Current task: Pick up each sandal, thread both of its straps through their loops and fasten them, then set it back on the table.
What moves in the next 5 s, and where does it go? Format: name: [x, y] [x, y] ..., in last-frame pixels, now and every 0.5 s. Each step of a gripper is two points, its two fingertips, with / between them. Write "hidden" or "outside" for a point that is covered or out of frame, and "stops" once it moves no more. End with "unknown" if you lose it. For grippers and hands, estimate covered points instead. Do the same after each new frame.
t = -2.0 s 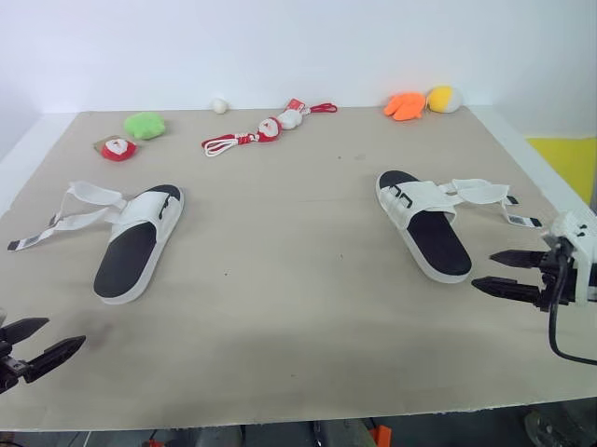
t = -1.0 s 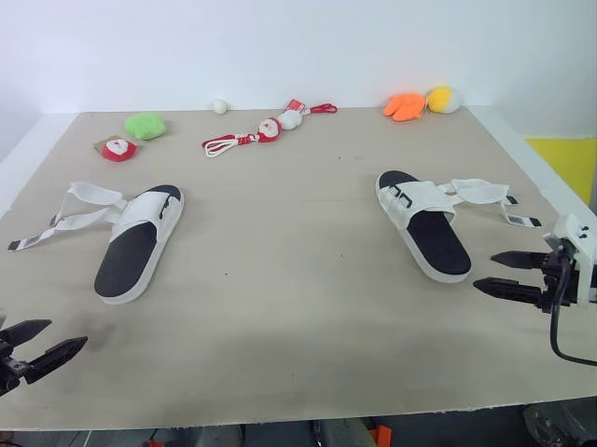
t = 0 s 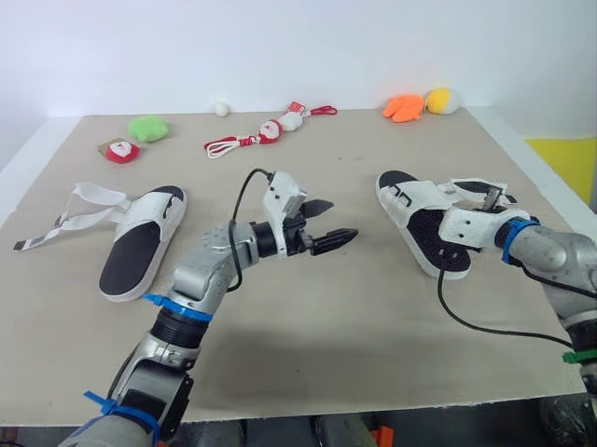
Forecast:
white and black strapped sandal: [424, 223] [421, 221] [395, 234] [343, 270] [321, 293] stops
left gripper: [334, 204]/[358, 232] [329, 205]/[356, 233] [290, 208]/[316, 235] [233, 215]/[257, 241] [210, 220]/[233, 246] [219, 229]/[239, 258] [241, 265]/[253, 280] [260, 299]/[265, 294] stops
right gripper: [451, 183]/[437, 212] [431, 184]/[425, 205] [393, 210]/[395, 222] [335, 251]/[340, 261] [312, 277]/[318, 286] [321, 263]/[329, 289] [349, 225]/[357, 242] [352, 197]/[367, 193] [332, 179]/[346, 195] [314, 175]/[324, 186] [296, 170]/[301, 176]

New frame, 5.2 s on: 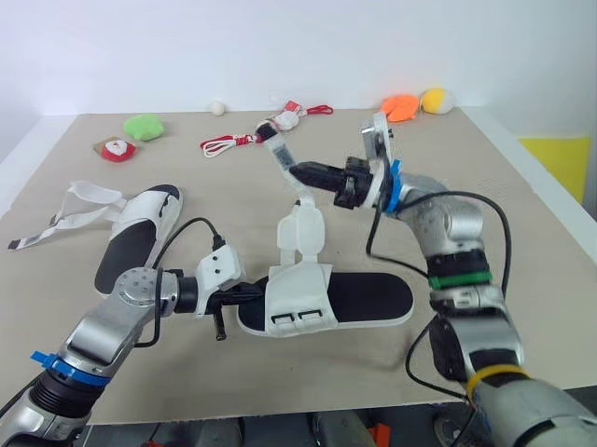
right gripper: [289, 169]/[292, 172] [282, 276]/[286, 279] [314, 332]/[308, 309] [333, 359]/[318, 304] [308, 354]/[310, 313] [283, 349]/[301, 322] [279, 332]/[293, 320] [287, 302]/[290, 300] [292, 266]/[295, 264] [298, 230]/[300, 229] [301, 245]/[304, 243]

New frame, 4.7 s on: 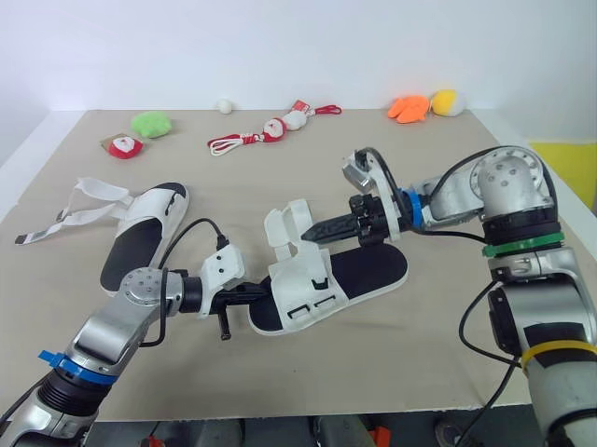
right gripper: [300, 237]/[303, 236] [301, 250]/[304, 248] [301, 245]/[303, 243] [302, 250]/[304, 248] [303, 258]/[306, 255] [305, 262]/[308, 259] [305, 261]/[308, 258] [306, 261]/[309, 259] [306, 271]/[309, 268] [303, 268]/[306, 266] [300, 266]/[303, 263]

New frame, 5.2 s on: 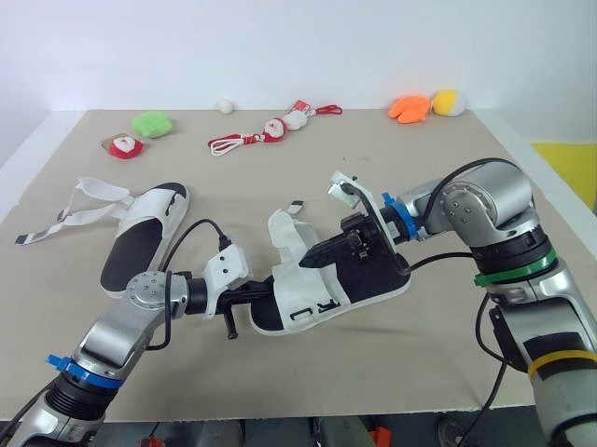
right gripper: [298, 265]/[301, 263] [299, 264]/[301, 261] [301, 273]/[304, 271] [309, 287]/[311, 284] [344, 313]/[337, 297] [378, 341]/[363, 308] [337, 341]/[343, 315] [339, 340]/[343, 335] [355, 381]/[359, 376] [399, 372]/[382, 317] [373, 348]/[356, 329]

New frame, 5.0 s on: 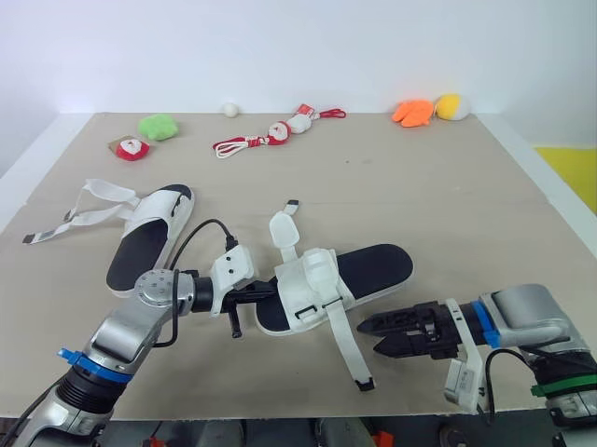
right gripper: [373, 348]/[356, 329] [356, 366]/[347, 358] [358, 377]/[354, 373] [345, 350]/[341, 345] [327, 315]/[326, 309] [302, 253]/[305, 248] [305, 231]/[308, 227] [310, 233]/[312, 229] [315, 232]/[321, 224] [313, 226]/[327, 218] [287, 214]/[304, 226]

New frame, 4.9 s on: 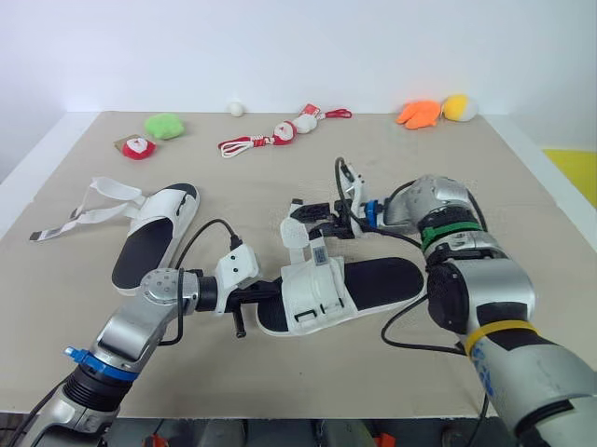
right gripper: [289, 215]/[309, 230] [279, 209]/[285, 211] [270, 213]/[273, 215] [273, 260]/[277, 262] [299, 318]/[303, 310] [325, 350]/[324, 319] [321, 333]/[321, 305] [298, 282]/[300, 275] [291, 265]/[294, 264] [295, 275]/[298, 273] [293, 271]/[296, 269]

